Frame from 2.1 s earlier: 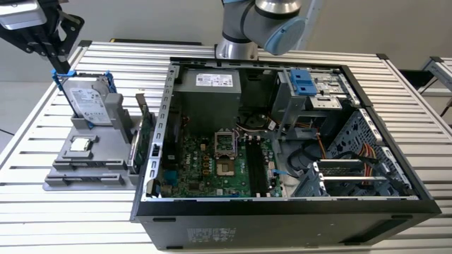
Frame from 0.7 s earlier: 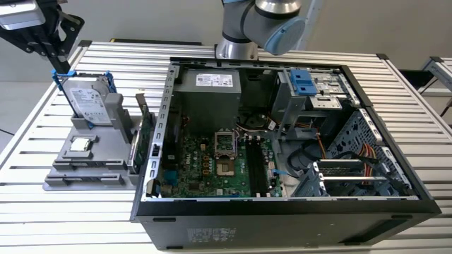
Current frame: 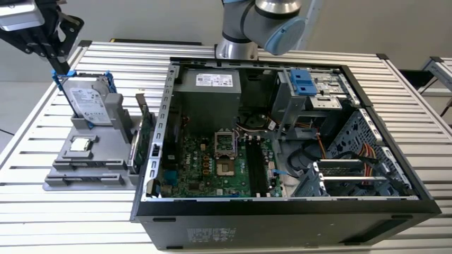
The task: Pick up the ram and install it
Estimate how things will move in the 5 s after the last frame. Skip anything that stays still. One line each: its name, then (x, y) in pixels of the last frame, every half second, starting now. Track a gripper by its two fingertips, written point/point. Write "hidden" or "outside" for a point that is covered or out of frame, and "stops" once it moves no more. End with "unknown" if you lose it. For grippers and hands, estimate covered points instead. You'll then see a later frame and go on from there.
gripper: (64, 71)/(64, 71) (64, 72)/(64, 72) (63, 73)/(63, 73) (62, 74)/(62, 74) (62, 75)/(62, 75) (61, 77)/(61, 77) (60, 79)/(60, 79) (58, 81)/(58, 81) (57, 83)/(57, 83) (56, 85)/(56, 85) (54, 87)/(54, 87)

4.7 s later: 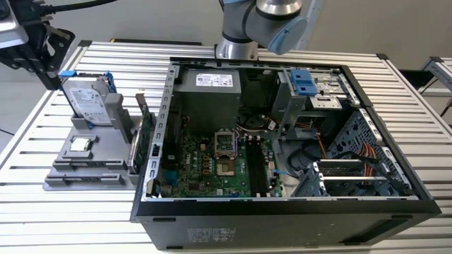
gripper: (55, 86)/(55, 86) (54, 88)/(54, 88) (53, 90)/(53, 90) (51, 92)/(51, 92) (50, 95)/(50, 95) (48, 98)/(48, 98) (46, 101)/(46, 101) (45, 103)/(45, 103) (44, 106)/(44, 106) stops

